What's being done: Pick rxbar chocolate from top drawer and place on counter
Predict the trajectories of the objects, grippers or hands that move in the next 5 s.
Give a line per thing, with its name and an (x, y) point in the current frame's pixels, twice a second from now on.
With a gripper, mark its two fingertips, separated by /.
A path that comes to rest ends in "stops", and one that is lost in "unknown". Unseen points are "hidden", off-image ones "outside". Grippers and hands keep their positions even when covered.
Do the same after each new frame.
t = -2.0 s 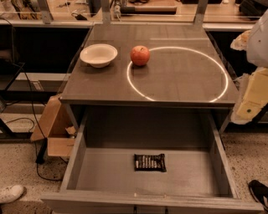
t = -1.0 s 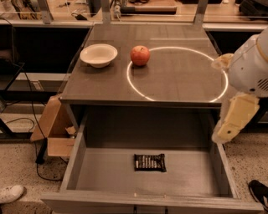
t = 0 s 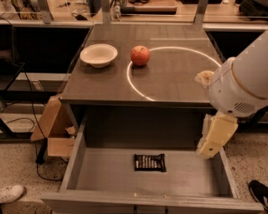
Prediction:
robot gripper with yellow fingers: (201, 156)/(196, 79) (192, 164)/(187, 86) (187, 167)/(180, 90) (177, 171)/(170, 97) (167, 175)/(160, 104) (163, 173)/(157, 107) (160, 172)/(155, 109) (154, 177)/(150, 116) (149, 180)/(146, 121) (143, 181)/(140, 125) (142, 179)/(140, 127)

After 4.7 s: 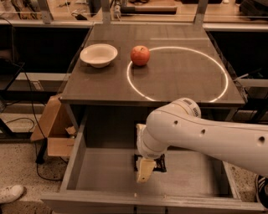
black rxbar chocolate bar: (150, 163) (150, 163) (150, 163) (150, 163) (150, 163) (149, 151) (151, 150) (153, 149) (159, 143) (165, 140) (172, 144)
grey drawer with black handle: (151, 162) (151, 162) (151, 162) (151, 162) (151, 162) (151, 158) stops
robot gripper with yellow fingers: (141, 181)/(138, 126) (143, 178)/(141, 127) (145, 175)/(143, 131) (147, 173)/(146, 137) (149, 171)/(148, 143) (148, 160)/(149, 145) (148, 159)/(150, 144) (151, 157)/(152, 142) (157, 150)/(157, 136) (164, 147)/(163, 133) (170, 152)/(170, 136)

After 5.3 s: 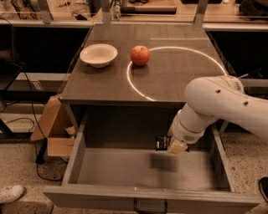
black rxbar chocolate bar: (172, 143) (185, 137) (190, 135) (196, 131) (205, 120) (207, 106) (197, 91) (191, 78) (188, 69) (186, 71) (180, 76)
robot gripper with yellow fingers: (170, 151)/(170, 135) (182, 146)/(182, 127) (187, 144)/(187, 125) (192, 141)/(192, 121) (202, 130)/(202, 110) (204, 117)/(205, 97) (193, 101)/(195, 82) (187, 86)/(189, 68) (184, 77)/(186, 59) (182, 78)/(183, 62) (176, 83)/(177, 68)

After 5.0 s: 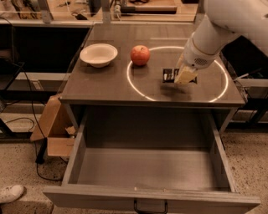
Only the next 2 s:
black rxbar chocolate bar: (180, 76) (172, 80) (170, 82) (170, 84) (170, 85)
robot gripper with yellow fingers: (176, 83)/(177, 68) (170, 87)/(171, 72) (167, 88)/(168, 73) (169, 93)/(169, 69) (172, 104)/(171, 57)

